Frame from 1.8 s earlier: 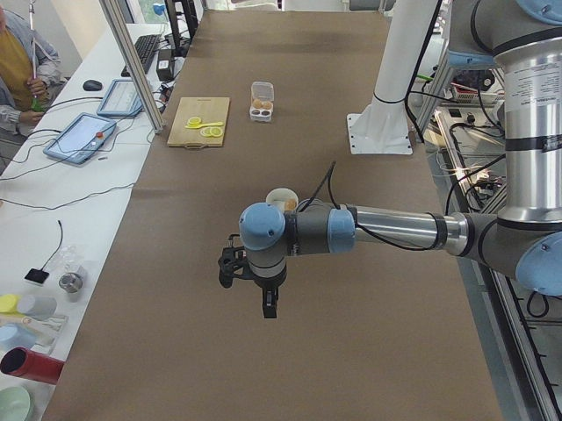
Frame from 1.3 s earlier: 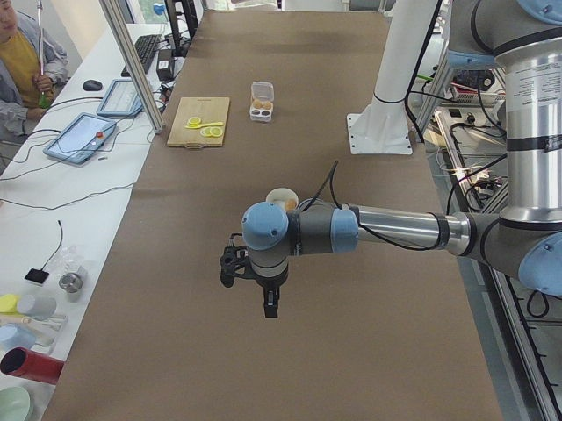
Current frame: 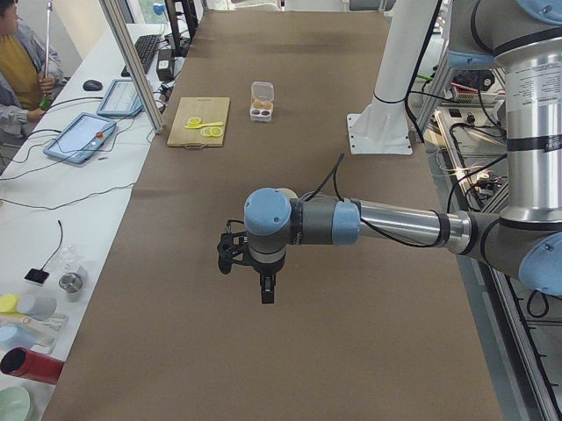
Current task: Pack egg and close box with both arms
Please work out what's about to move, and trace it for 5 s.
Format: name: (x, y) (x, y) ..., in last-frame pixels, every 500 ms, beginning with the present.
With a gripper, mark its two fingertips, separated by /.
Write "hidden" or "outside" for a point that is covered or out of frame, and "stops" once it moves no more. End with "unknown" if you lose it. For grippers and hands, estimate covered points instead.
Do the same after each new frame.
robot's left gripper: (268, 297)/(269, 264) (263, 273)/(262, 243) (262, 222)/(253, 199) (274, 193)/(260, 177) (286, 199)/(273, 188) (289, 204)/(277, 196) (292, 206)/(280, 198) (293, 206)/(281, 199) stops

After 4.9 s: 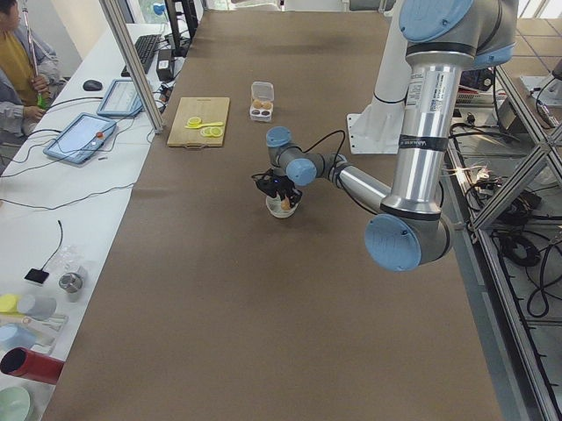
brown egg: (285, 204) (285, 199) (279, 183) (261, 145) (243, 107) (245, 100) (251, 101) (257, 102) (261, 103) stops
robot's left gripper: (293, 207)/(284, 201) (293, 204)/(285, 199) (288, 193)/(280, 187) (259, 154)/(255, 144) (243, 111)/(245, 101) (244, 104)/(248, 96) (248, 108)/(254, 101) (257, 109)/(263, 103) (262, 109)/(268, 103) stops

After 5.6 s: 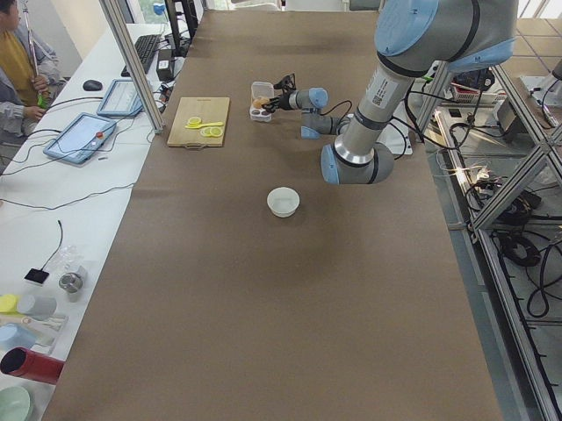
brown egg: (263, 102) (259, 106) (256, 111) hidden hidden hidden (256, 112) stops
robot's left gripper: (264, 107)/(269, 102) (262, 107)/(272, 99) (253, 100)/(262, 90) (235, 125)/(235, 125) (222, 168)/(222, 165) (220, 233)/(227, 210) (231, 269)/(241, 242) (234, 278)/(243, 251) (236, 282)/(245, 254) stops
robot's right gripper: (285, 8)/(284, 3) (285, 8)/(284, 3) (285, 7)/(284, 3) (283, 6)/(282, 2) (279, 5)/outside (271, 5)/(270, 0) (262, 19)/(261, 13) (262, 47)/(263, 41) (266, 66)/(266, 66) (263, 78)/(263, 78) (260, 90)/(260, 90)

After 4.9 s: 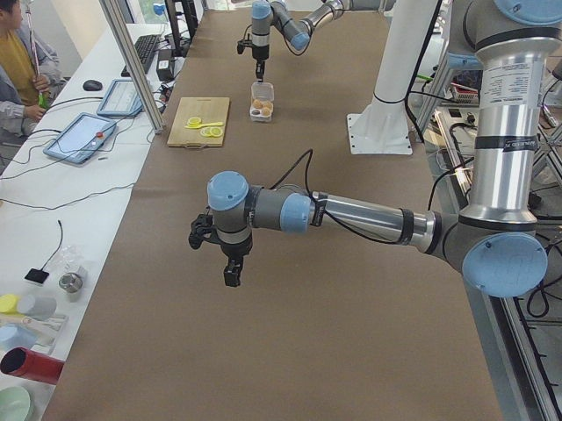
robot's left gripper: (236, 283)/(245, 255) (236, 282)/(245, 254) (235, 281)/(244, 253) (237, 280)/(246, 252) (249, 291)/(256, 261) (256, 305)/(262, 273) stops
robot's right gripper: (261, 88)/(261, 88) (256, 92)/(256, 92) (250, 64)/(250, 64) (255, 32)/(255, 32) (267, 18)/(267, 18) (273, 15)/(273, 15) (274, 16)/(273, 13) (274, 16)/(272, 9) stops

